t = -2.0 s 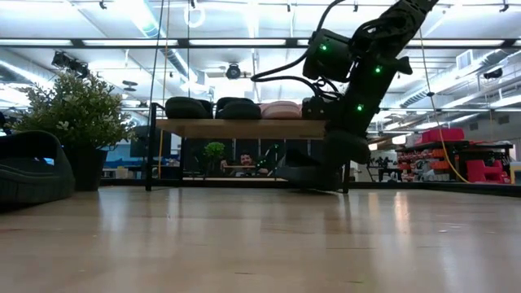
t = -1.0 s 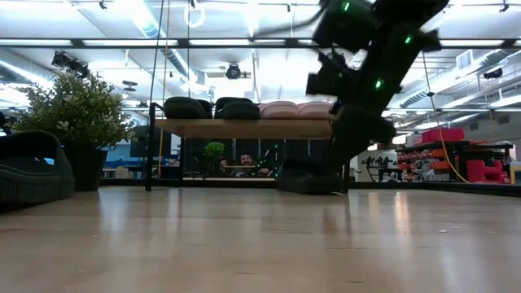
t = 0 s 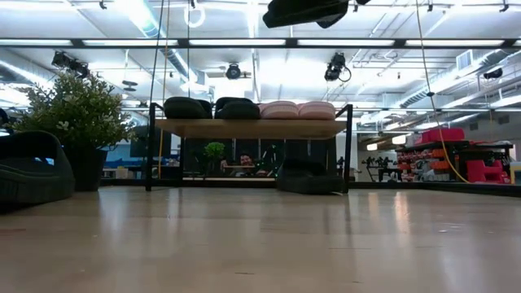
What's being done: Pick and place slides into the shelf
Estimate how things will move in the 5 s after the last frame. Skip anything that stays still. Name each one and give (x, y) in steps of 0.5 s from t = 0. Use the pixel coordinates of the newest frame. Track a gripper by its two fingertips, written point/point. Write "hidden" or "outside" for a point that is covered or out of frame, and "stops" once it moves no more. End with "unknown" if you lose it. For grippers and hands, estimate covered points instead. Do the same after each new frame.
black slide sandal: (26, 170) (28, 170) (30, 170) (33, 170) (28, 171) (106, 93) (202, 139) (242, 168) (252, 173) (256, 174) (256, 176)
robot's left gripper: outside outside outside outside outside outside (160, 131)/(158, 133) (230, 184)/(229, 186) (250, 182)/(250, 184) (250, 180)/(250, 185) (249, 177)/(251, 190)
robot's right gripper: (273, 11)/(267, 22) (273, 15)/(268, 25) (275, 17)/(269, 27) (275, 18)/(270, 27) (275, 18)/(269, 27) (275, 18)/(269, 27) (301, 47)/(296, 57) (395, 128)/(390, 126) (412, 134)/(408, 130) stops

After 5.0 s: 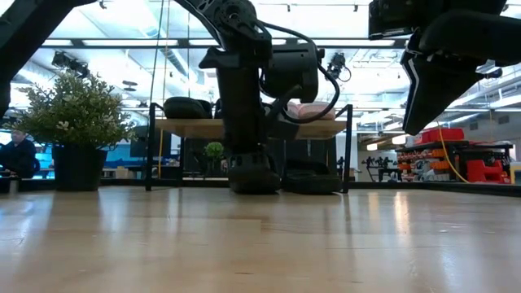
robot's left gripper: (249, 178)/(251, 190) (219, 176)/(218, 190) (107, 91)/(98, 100) outside (108, 31)/(100, 18) outside (90, 10)/outside (89, 6)/outside outside (88, 17)/(72, 5) (86, 26)/(73, 17)
robot's right gripper: (409, 133)/(407, 130) (409, 133)/(406, 130) (400, 122)/(398, 119) outside (424, 0)/(413, 16) outside/(408, 13) (413, 21)/(404, 35) (417, 34)/(407, 46) (431, 29)/(420, 41) (428, 58)/(418, 69) (429, 74)/(421, 86)

